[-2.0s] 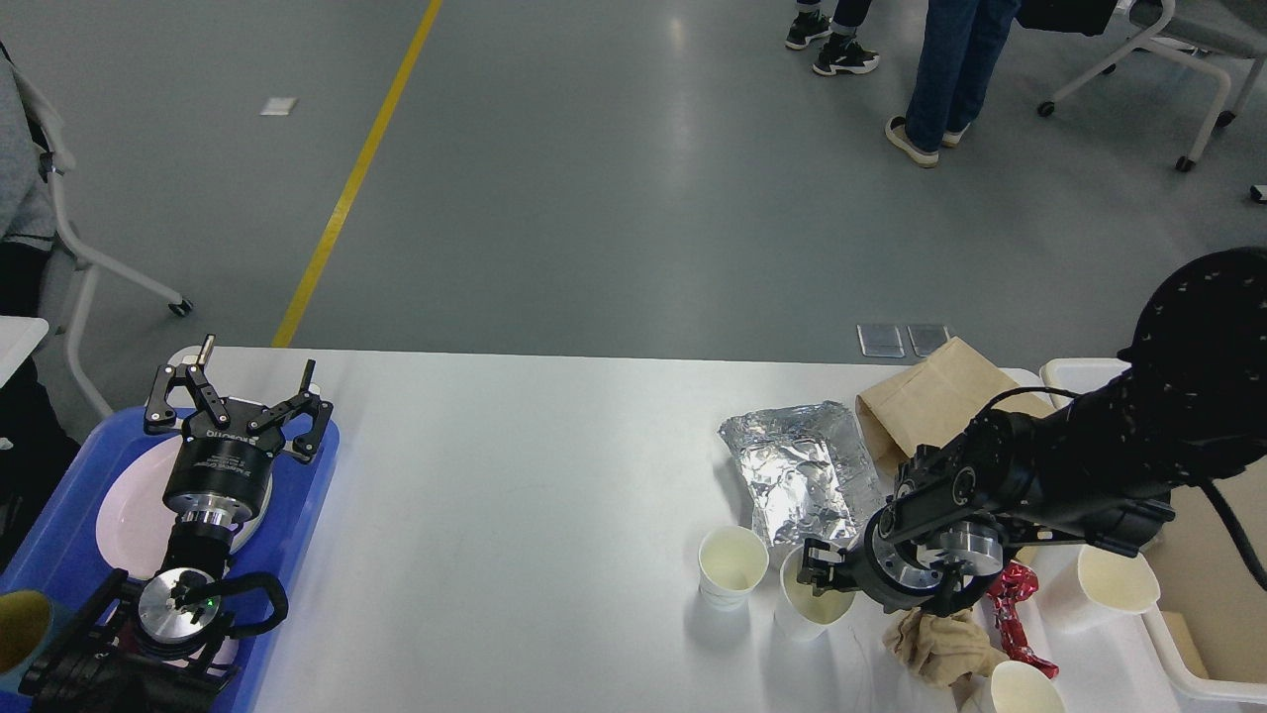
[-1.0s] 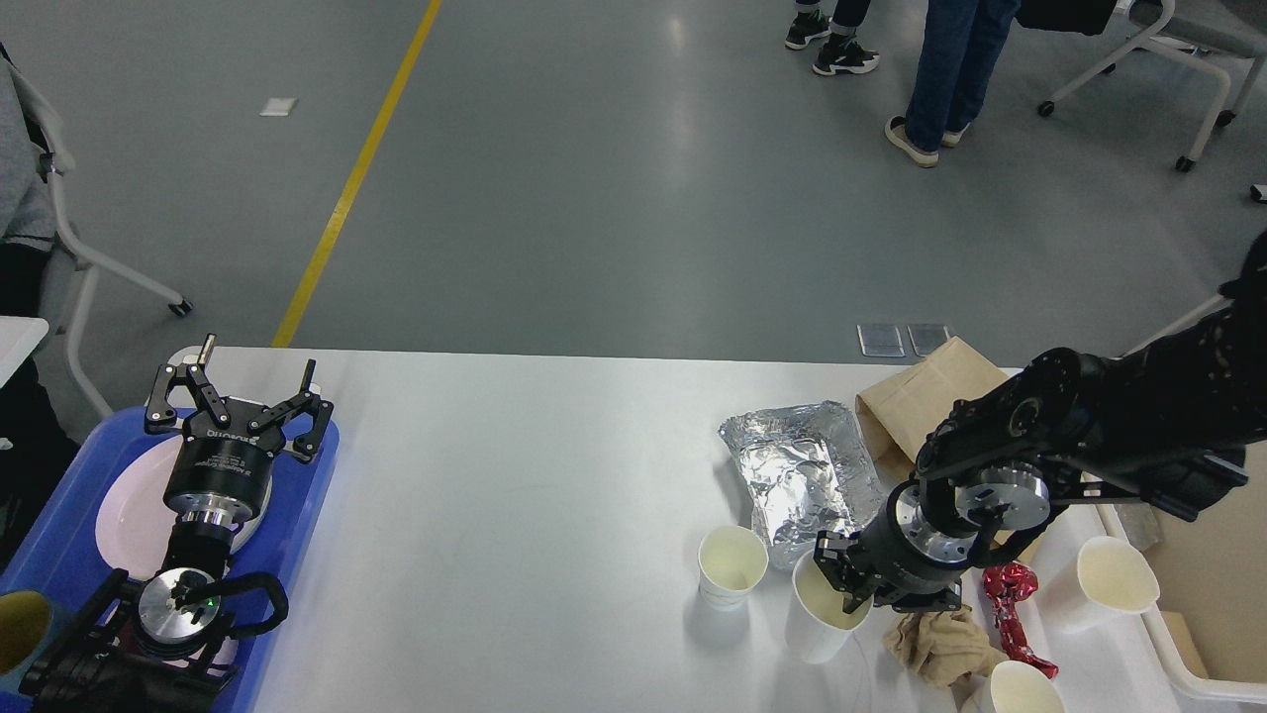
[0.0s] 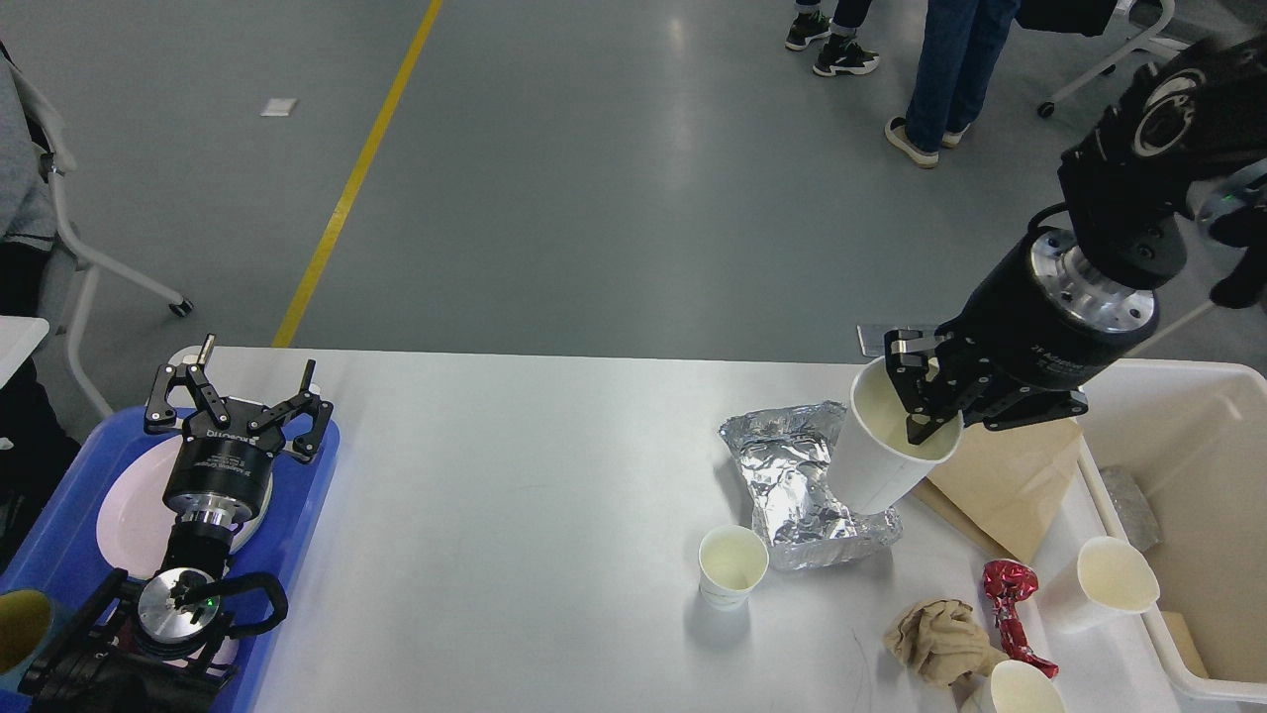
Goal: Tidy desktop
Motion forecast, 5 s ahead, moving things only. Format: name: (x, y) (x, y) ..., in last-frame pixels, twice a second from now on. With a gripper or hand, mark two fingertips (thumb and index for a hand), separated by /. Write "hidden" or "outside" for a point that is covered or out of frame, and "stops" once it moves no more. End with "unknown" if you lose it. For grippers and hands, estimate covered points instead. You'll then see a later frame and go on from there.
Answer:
white paper cup: (891, 438) (1055, 405) (1202, 440) (1221, 532) (1198, 590) hidden hidden hidden hidden hidden hidden
hand on the right: outside outside outside outside outside outside (32, 354)/(47, 375) (64, 340)/(89, 362) (64, 339)/(91, 362) (65, 337)/(92, 358) (58, 335)/(78, 351)
robot's right gripper: (917, 432)/(917, 432) (1116, 393)/(1116, 393) (1244, 456)/(1244, 456) (1256, 550)/(1256, 550) (1231, 594)/(1244, 603) (1209, 571)/outside (1193, 506)/outside (1057, 365)/(1159, 398) (927, 410)/(1052, 415) (929, 464)/(1061, 463) (792, 498)/(888, 509)

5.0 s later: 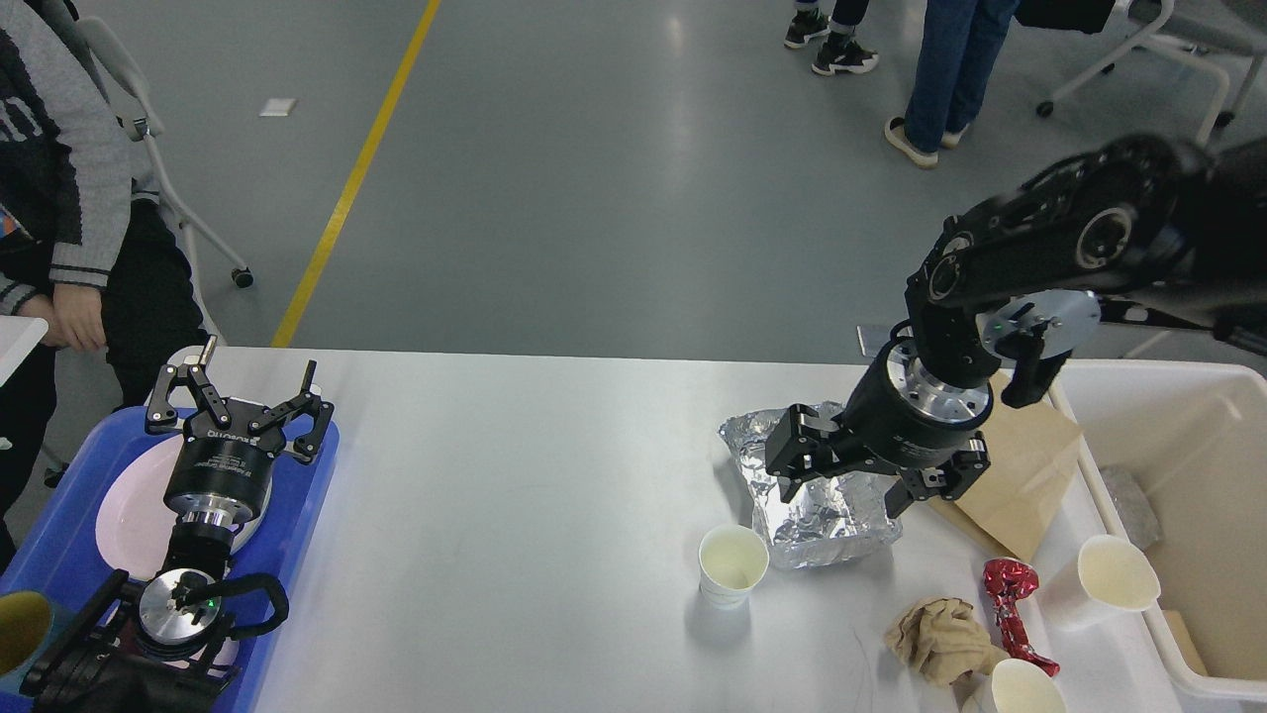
white paper cup: (732, 568) (732, 570) (732, 575) (731, 583) (738, 591) (795, 501) (849, 459) (983, 467) (1102, 510) (1165, 532) (1219, 519)
white paper cup: (1101, 586) (1101, 586) (1101, 586) (1101, 586) (1101, 586) (1101, 586) (1101, 586) (1101, 586) (1101, 586) (1104, 581) (1122, 563)
hand on the right: (57, 335)/(77, 351) (57, 335)/(77, 351) (57, 335)/(77, 351) (57, 335)/(77, 351) (57, 335)/(77, 351) (57, 335)/(77, 351) (54, 335)/(73, 351) (33, 335)/(49, 353) stops
hand on the left: (57, 321)/(67, 343) (57, 321)/(67, 343) (57, 321)/(67, 343) (57, 321)/(67, 343) (57, 321)/(67, 343) (57, 321)/(67, 343) (54, 321)/(64, 343) (35, 321)/(45, 345) stops
robot's right gripper: (787, 500)/(882, 511) (705, 549)/(782, 574) (739, 563)/(780, 578) (753, 596)/(753, 596) (757, 607)/(757, 607) (829, 514)/(829, 514) (884, 470)/(884, 470) (1008, 480)/(1008, 480) (1141, 535)/(1141, 535) (1194, 554)/(1194, 554) (1258, 538)/(1258, 538)

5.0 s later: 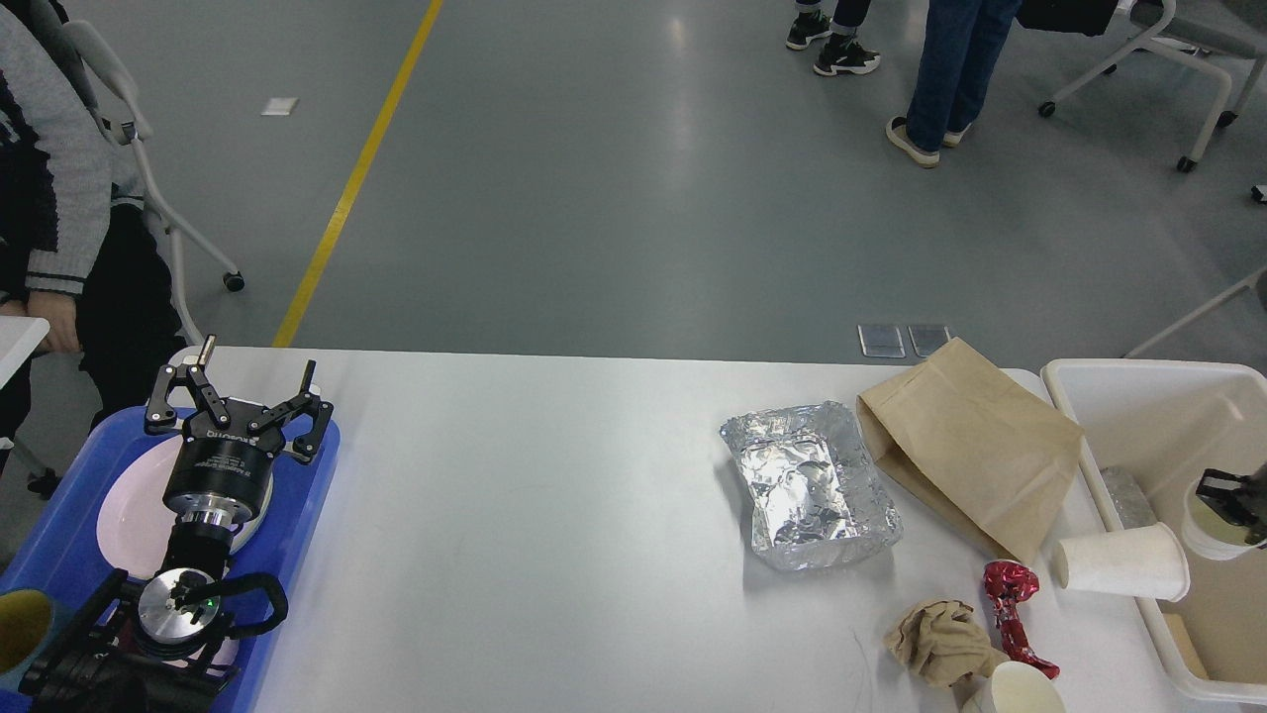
white paper cup: (1222, 519) (1215, 557) (1190, 599) (1182, 615) (1176, 632) stops
white paper cup: (1122, 562) (1108, 547) (1105, 543) stops
robot's right gripper: (1261, 538)/(1261, 538) outside (1224, 612)/(1224, 612) (1201, 592)/outside (1203, 560)/outside (1210, 522)/outside (1059, 419)/(1174, 443) (937, 420)/(1063, 428) (941, 414)/(1066, 423) (982, 388)/(1091, 437) (1043, 472)/(1123, 541)

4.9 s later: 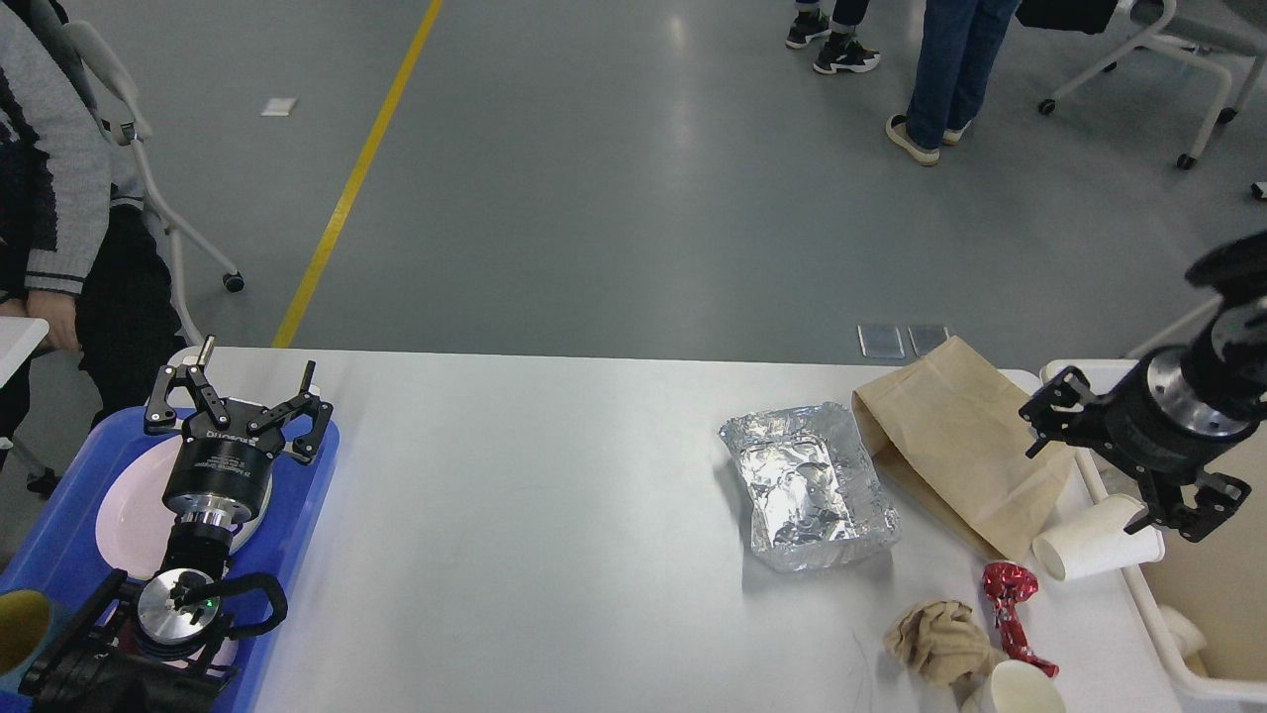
white paper cup: (1099, 537) (1099, 537) (1099, 537) (1099, 543) (1102, 552) (1113, 558) (1187, 547) (1229, 556) (1244, 580) hidden hidden
hand on the right: (30, 337)/(48, 353) (30, 337)/(48, 353) (30, 337)/(48, 353) (30, 337)/(48, 353) (30, 336)/(48, 352) (34, 331)/(53, 349) (30, 319)/(50, 343) (24, 292)/(42, 304) stops
hand on the left: (32, 321)/(42, 345) (32, 321)/(42, 345) (32, 321)/(42, 345) (32, 321)/(42, 345) (32, 320)/(42, 344) (36, 317)/(45, 341) (34, 309)/(44, 333) (28, 280)/(32, 305) stops
robot's right gripper: (1036, 463)/(1121, 529) (1088, 506)/(1153, 578) (1059, 511)/(1109, 582) (1076, 518)/(1123, 588) (1103, 549)/(1109, 559) (1113, 558)/(1113, 558) (1195, 528)/(1195, 528) (1242, 528)/(1242, 528) outside outside (1211, 558)/outside

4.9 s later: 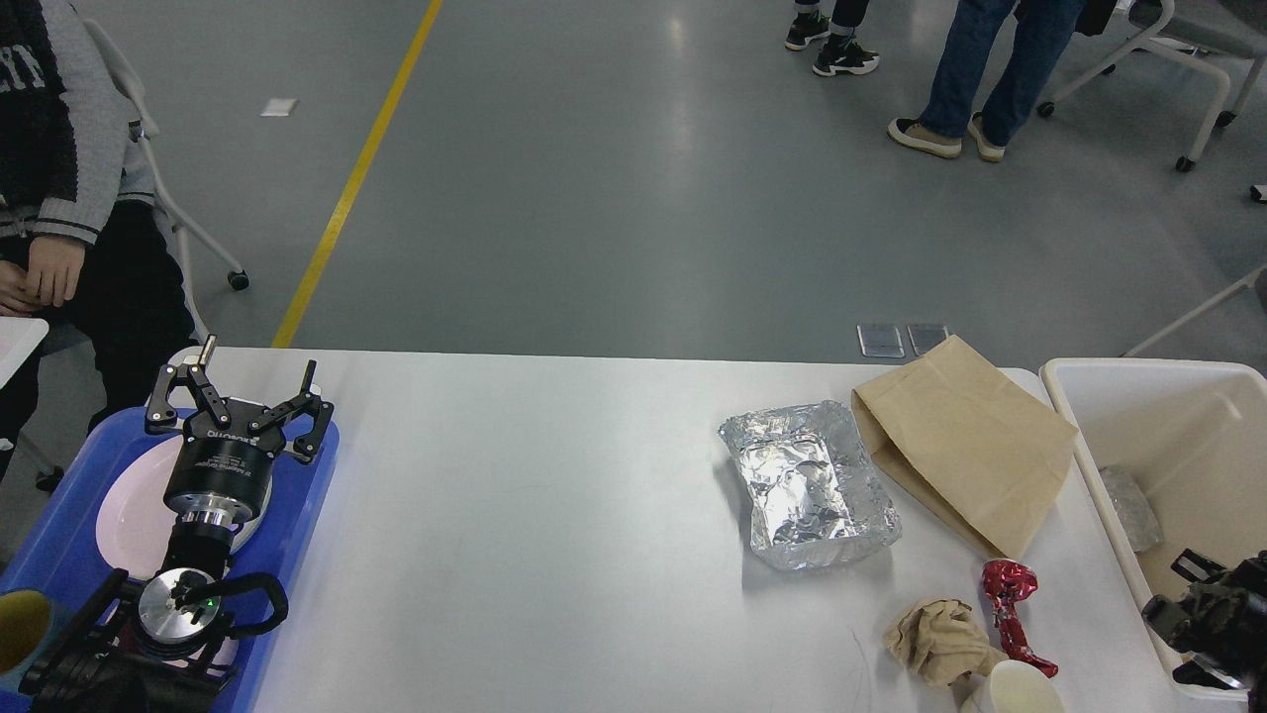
white paper cup: (1014, 699) (1014, 699) (1014, 699) (1014, 699) (1014, 699) (1014, 699) (1014, 699) (1015, 700) (1028, 705) (1053, 705) hidden
hand on the right: (28, 293)/(45, 307) (4, 299)/(20, 309) (0, 303)/(6, 313) (0, 303)/(4, 313) (0, 303)/(4, 313) (0, 305)/(1, 314) outside outside outside outside outside
robot's right gripper: (1212, 565)/outside (1212, 551)/outside (1162, 509)/(1251, 560) (1040, 440)/(1146, 467) (937, 483)/(1064, 486) (948, 517)/(1070, 526) (974, 649)/(1087, 670) (1018, 683)/outside (1045, 692)/outside (1038, 699)/outside outside

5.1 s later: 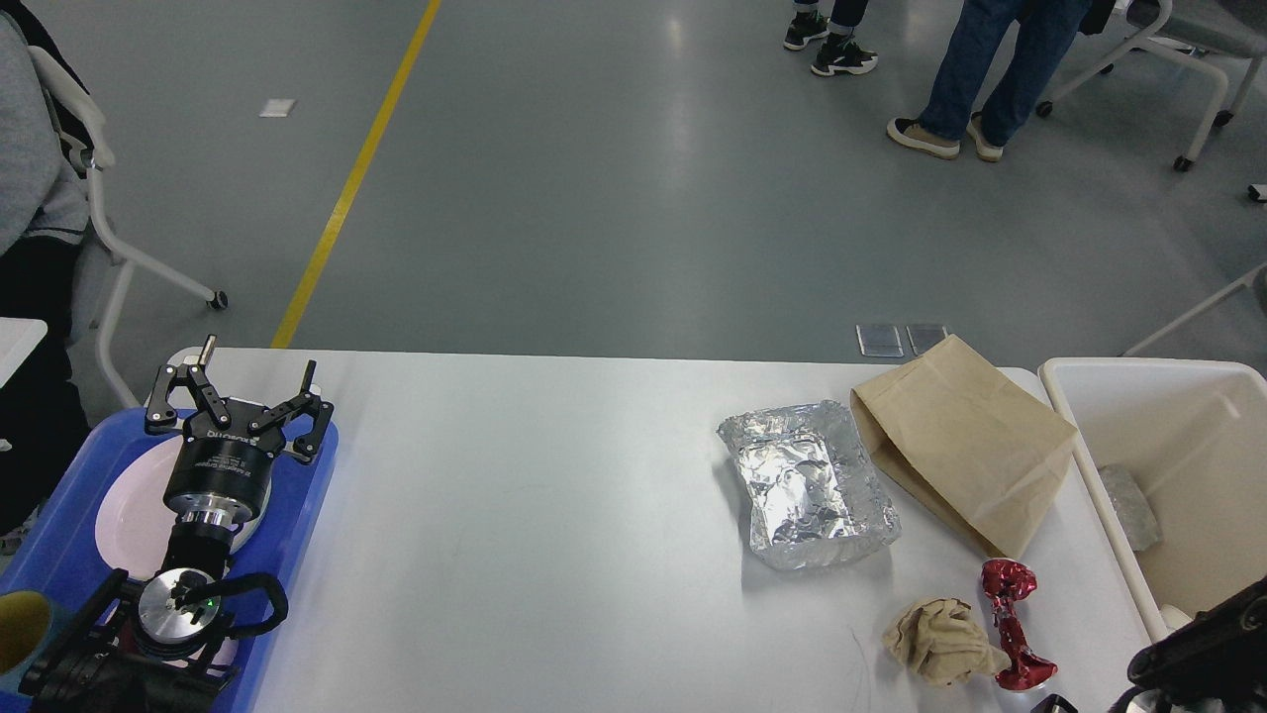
white paper cup: hidden hidden hidden hidden (1072, 623) (1131, 503) (1207, 458) (1208, 510) (1202, 565) (1202, 582) hidden
robot's right gripper: outside outside outside outside (1065, 592)/(1065, 592) (1114, 484)/(1114, 484) (1209, 436)/(1209, 436) (1215, 492)/(1215, 492) (1210, 567)/(1210, 567) (1185, 533)/outside (1186, 530)/outside

